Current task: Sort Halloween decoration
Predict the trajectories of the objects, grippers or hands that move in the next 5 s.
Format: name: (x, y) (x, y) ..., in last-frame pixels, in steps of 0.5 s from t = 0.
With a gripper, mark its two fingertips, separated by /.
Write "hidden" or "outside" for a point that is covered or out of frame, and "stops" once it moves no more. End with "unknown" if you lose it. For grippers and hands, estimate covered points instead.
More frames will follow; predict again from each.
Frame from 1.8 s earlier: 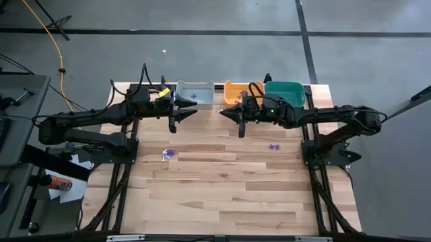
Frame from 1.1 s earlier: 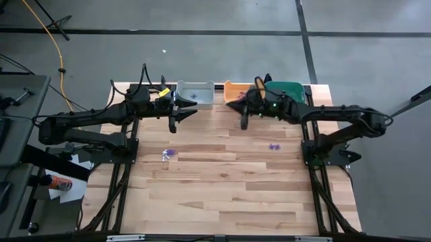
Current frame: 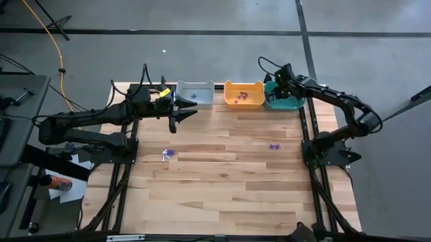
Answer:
small white bone decoration: (164, 159) (164, 159) (164, 159) (164, 159) (164, 159) (164, 159) hidden hidden hidden (208, 109) (208, 104)
robot's left gripper: (197, 104)/(198, 110) (197, 104)/(198, 110) (197, 104)/(198, 110) (184, 133)/(185, 138) (162, 151)/(167, 152) (159, 157)/(165, 157) (159, 159)/(164, 160) (163, 162)/(163, 162) (192, 139)/(192, 139) (209, 109)/(209, 109) (212, 105)/(212, 105)
robot's right gripper: (276, 94)/(276, 94) (244, 98)/(244, 98) (234, 109)/(234, 107) (234, 110)/(236, 105) (236, 111)/(238, 106) (237, 113)/(239, 108) (237, 113)/(239, 108) (237, 114)/(239, 108) (237, 114)/(238, 109) (233, 108)/(234, 102) (235, 98)/(236, 92)

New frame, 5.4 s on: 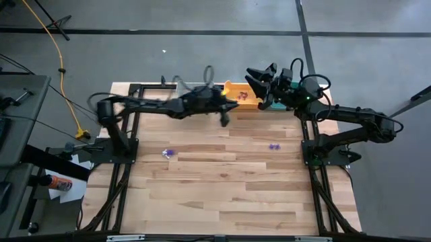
robot's left gripper: (239, 104)/(239, 104) (268, 99)/(268, 99) (273, 100)/(273, 100) (267, 90)/(270, 94) (249, 77)/(251, 83) (221, 103)/(223, 107) (190, 146)/(189, 150) (171, 158)/(170, 162) stops
robot's right gripper: (246, 76)/(247, 70) (248, 71)/(249, 67) (247, 72)/(248, 68) (245, 74)/(246, 70) (248, 71)/(250, 66) (248, 72)/(249, 67) (242, 78)/(244, 73) (241, 79)/(243, 75) (240, 81)/(242, 76) stops

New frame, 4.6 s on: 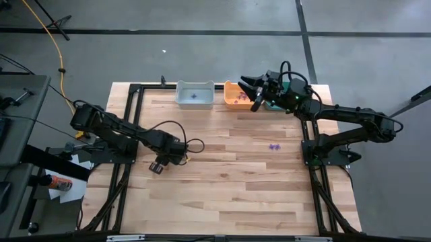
robot's left gripper: (167, 158)/(165, 161) (172, 159)/(172, 159) (191, 147)/(191, 147) (181, 160)/(181, 162) (182, 163)/(182, 170) (179, 163)/(179, 170) (180, 164)/(180, 171) (177, 166)/(177, 168) (177, 165)/(177, 165) (195, 144)/(195, 144) (207, 99)/(207, 99)
robot's right gripper: (239, 82)/(241, 78) (239, 83)/(241, 78) (239, 83)/(241, 78) (238, 84)/(241, 80) (237, 88)/(240, 83) (237, 89)/(240, 84) (237, 90)/(240, 85) (237, 90)/(240, 85) (237, 90)/(240, 86) (237, 90)/(240, 86) (235, 100)/(236, 95)

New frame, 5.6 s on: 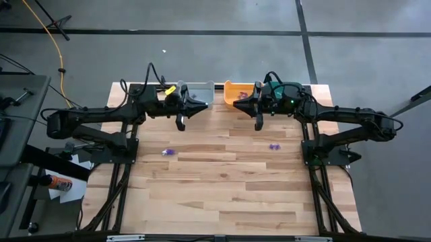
robot's left gripper: (208, 105)/(208, 105) (208, 105)/(208, 105) (208, 104)/(208, 104) (230, 102)/(230, 102) (267, 102)/(267, 102) (275, 94)/(276, 95) (270, 90)/(273, 94) (234, 78)/(237, 82) (231, 112)/(231, 112) (206, 123)/(206, 123) (197, 116)/(197, 116)
robot's right gripper: (234, 104)/(234, 103) (234, 104)/(234, 103) (234, 103)/(234, 103) (243, 81)/(243, 81) (254, 66)/(254, 66) (250, 69)/(250, 69) (250, 69)/(250, 69) (251, 68)/(251, 68) (250, 70)/(250, 70) (240, 86)/(240, 86) (233, 114)/(233, 114)

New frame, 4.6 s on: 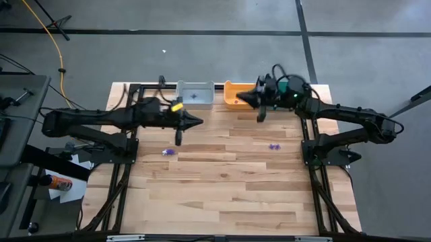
small white bone decoration: (164, 153) (164, 153) (164, 153) (164, 153) hidden hidden hidden hidden (152, 169) hidden hidden
robot's left gripper: (203, 121)/(203, 121) (198, 116)/(198, 116) (198, 115)/(198, 115) (197, 111)/(197, 111) (177, 129)/(180, 135) (163, 153)/(167, 159) (164, 149)/(165, 149) (167, 156)/(167, 156) (159, 163)/(159, 163) (146, 179)/(144, 187) (146, 177)/(144, 186)
robot's right gripper: (237, 96)/(237, 96) (233, 114)/(233, 114) stops

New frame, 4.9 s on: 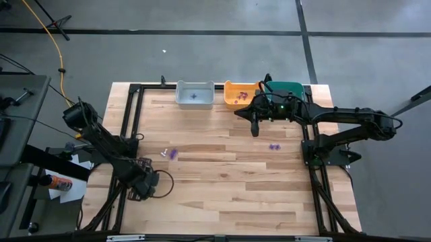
robot's left gripper: (146, 177)/(144, 186) (146, 168)/(147, 176) (146, 169)/(147, 177) (146, 169)/(150, 175) (144, 169)/(148, 175) (145, 172)/(145, 172) (145, 172)/(145, 172) (166, 170)/(166, 170) (199, 135)/(199, 135) (215, 94)/(215, 94) (220, 96)/(220, 96)
robot's right gripper: (235, 113)/(235, 113) (235, 112)/(235, 112) (236, 113)/(236, 113) (236, 113)/(236, 113) (236, 113)/(236, 113) (236, 113)/(236, 113) (236, 112)/(236, 112) (236, 112)/(236, 112) (235, 109)/(235, 109) (233, 103)/(233, 103) (233, 103)/(233, 103)

